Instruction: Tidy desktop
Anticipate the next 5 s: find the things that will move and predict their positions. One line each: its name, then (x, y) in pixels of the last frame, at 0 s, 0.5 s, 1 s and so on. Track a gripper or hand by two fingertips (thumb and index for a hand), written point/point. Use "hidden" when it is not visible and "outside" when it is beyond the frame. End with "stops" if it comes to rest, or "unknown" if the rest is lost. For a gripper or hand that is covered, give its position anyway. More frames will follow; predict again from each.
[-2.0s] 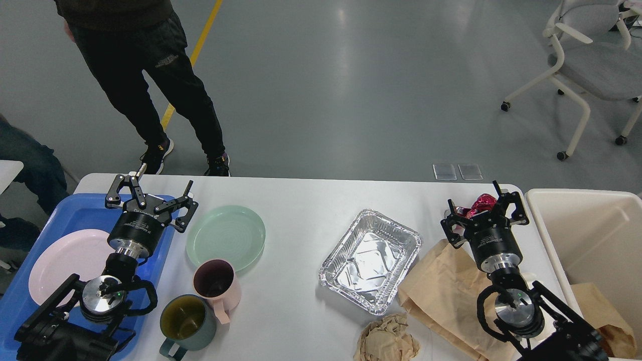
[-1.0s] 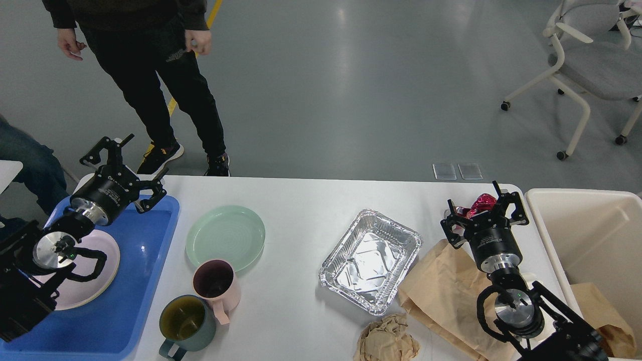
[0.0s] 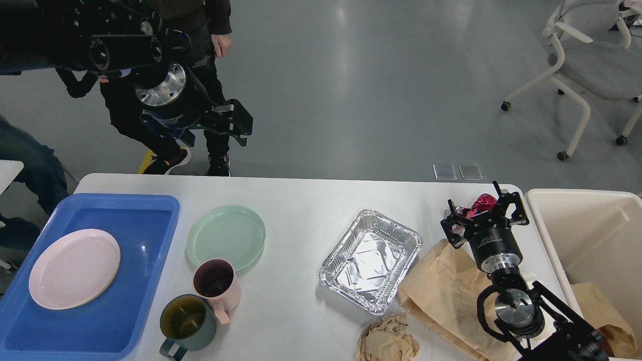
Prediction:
dark teal mug: (188, 325) (188, 325) (188, 325) (188, 325) (188, 325) (188, 325) (182, 322) (172, 318) (157, 283) (139, 245) (45, 280)
hand on the left: outside outside outside (230, 170)/(221, 178) (228, 139)/(223, 146) (225, 105)/(226, 113) (227, 115)/(227, 123) (247, 149)/(242, 157) (254, 173)/(248, 181) stops
hand on the right: (218, 53)/(223, 57) (218, 88)/(224, 94) (177, 143)/(184, 150) outside outside outside outside outside (341, 177)/(350, 183) stops
robot's left gripper: (242, 140)/(194, 139) (220, 196)/(158, 194) (214, 218)/(155, 219) (190, 263)/(141, 268) (168, 314)/(126, 316) (185, 330)/(161, 331) (174, 322)/(171, 322) (168, 329)/(168, 329) (139, 285)/(137, 285) (120, 239)/(118, 239) (29, 273)/(26, 274)

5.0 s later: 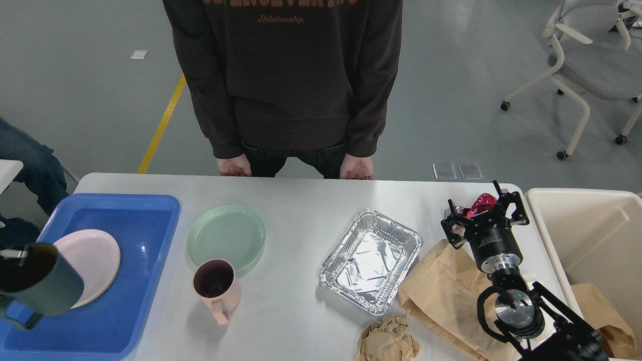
dark teal mug: (38, 283) (28, 316) (22, 323) stops
hand on the left: (251, 172)/(245, 180) (252, 172)/(246, 180) (250, 173)/(244, 180) (250, 174)/(244, 181) (253, 174)/(245, 181) (235, 170)/(227, 178) (244, 168)/(237, 177) (289, 134)/(290, 149) (258, 126)/(261, 138) (182, 121)/(176, 128) (147, 37)/(144, 45)
hand on the right: (341, 175)/(348, 183) (339, 176)/(347, 183) (337, 176)/(345, 183) (337, 176)/(346, 183) (336, 176)/(345, 183) (324, 158)/(333, 168) (329, 129)/(336, 139) (358, 80)/(360, 87) outside outside (230, 92)/(225, 100)
robot's left gripper: (21, 279)/(18, 280) (2, 319)/outside outside (21, 298)/outside (27, 240)/outside (147, 181)/(102, 187) (212, 182)/(161, 183) (201, 214)/(148, 217) (199, 232)/(149, 234) (214, 265)/(174, 272) (224, 278)/(188, 286)

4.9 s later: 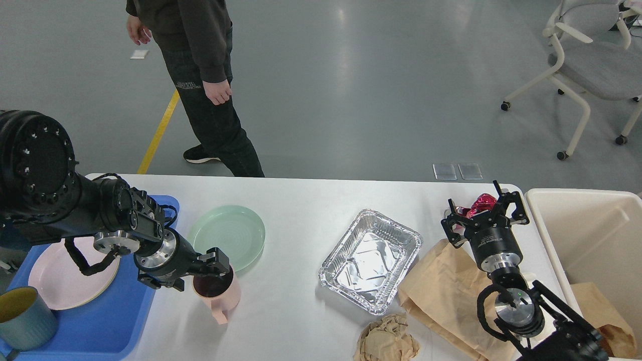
pink mug: (217, 288) (218, 288) (215, 296) (197, 262) (172, 233) (132, 246) (76, 284) (89, 311) (96, 316) stops
hand on the left: (150, 35)/(146, 43) (135, 46)/(132, 55) (149, 50)/(145, 58) (146, 46)/(142, 54) (149, 46)/(145, 53) (153, 48)/(151, 54) (157, 49)/(155, 55) (159, 48)/(157, 54) (158, 48)/(156, 54) stops
hand on the right: (230, 94)/(225, 102) (232, 82)/(227, 91) (200, 100)/(194, 109) (200, 94)/(194, 102) (203, 90)/(197, 98) (205, 91)/(199, 99) (209, 93)/(203, 100) stops
robot's left gripper: (222, 276)/(185, 284) (213, 289)/(199, 292) (197, 296)/(197, 296) (185, 269)/(185, 269) (147, 228)/(147, 228) (114, 241)/(114, 241) (47, 296)/(45, 296) (74, 312)/(56, 317) (94, 293)/(50, 306) (107, 247)/(60, 256) (215, 205)/(164, 206)

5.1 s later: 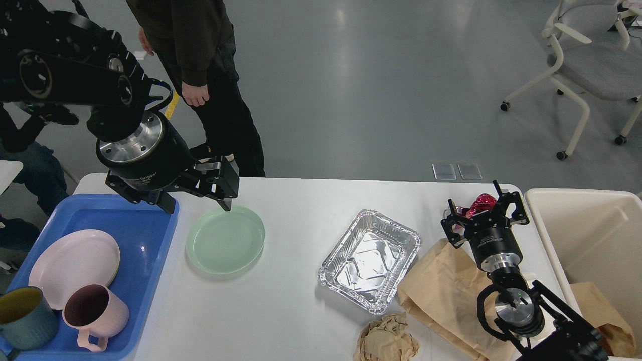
light green plate: (227, 240) (227, 240) (227, 240) (227, 240) (227, 240) (227, 240) (227, 240) (233, 246) (229, 219) (228, 176) (170, 160)
robot's left gripper: (229, 202)/(177, 205) (229, 209)/(175, 216) (222, 209)/(184, 234) (204, 243)/(184, 277) (206, 249)/(192, 274) (207, 263)/(199, 277) (206, 271)/(204, 275) (210, 277)/(210, 277) (200, 250)/(200, 250) (188, 203)/(188, 203) (118, 199)/(118, 199)

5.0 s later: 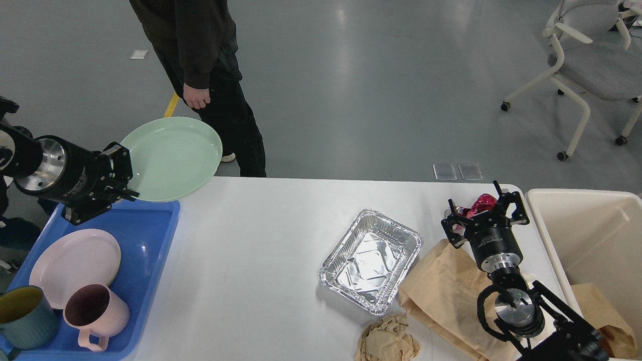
light green plate: (169, 159) (64, 203) (37, 243) (64, 252) (80, 255) (87, 249) stops
hand on the left: outside outside outside outside (105, 17)/(117, 32) outside outside outside outside outside (154, 47)/(152, 54)
robot's left gripper: (115, 199)/(115, 199) (25, 241)/(25, 241) outside (25, 287)/(25, 287) (41, 284)/(39, 286) (52, 258)/(24, 289) (79, 189)/(55, 226) (111, 114)/(134, 152) (108, 131)/(155, 149) (102, 150)/(150, 166) (101, 168)/(149, 180)

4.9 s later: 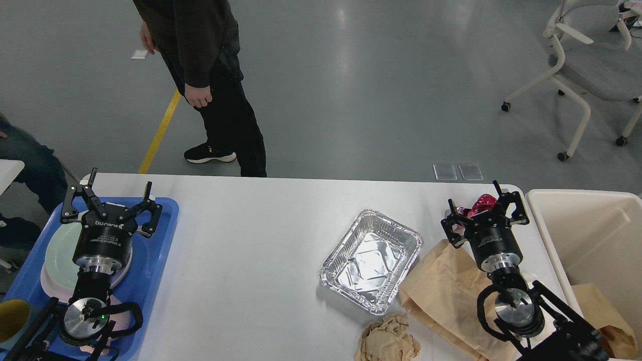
hand on the left: (154, 47)/(152, 54) (152, 48)/(149, 57) (152, 48)/(149, 57) (152, 48)/(149, 57) (152, 48)/(150, 57) (155, 50)/(153, 58) (156, 54)/(152, 63) (165, 60)/(158, 72) (137, 69)/(130, 78) (108, 57)/(102, 63) (65, 57)/(58, 63)
hand on the right: (211, 98)/(206, 105) (218, 96)/(213, 103) (214, 97)/(209, 105) (214, 98)/(209, 105) (210, 96)/(205, 103) (203, 94)/(198, 101) (218, 101)/(213, 108) (236, 106)/(230, 114) outside outside outside
robot's left gripper: (100, 170)/(148, 183) (109, 168)/(155, 181) (136, 166)/(179, 181) stops
robot's right gripper: (490, 179)/(450, 196) (490, 178)/(450, 196) (490, 178)/(450, 196) (490, 178)/(450, 196) (490, 178)/(450, 196) (491, 178)/(450, 195) (528, 162)/(485, 180) (532, 172)/(488, 190) (526, 179)/(483, 197) (529, 166)/(486, 185) (512, 144)/(487, 180)

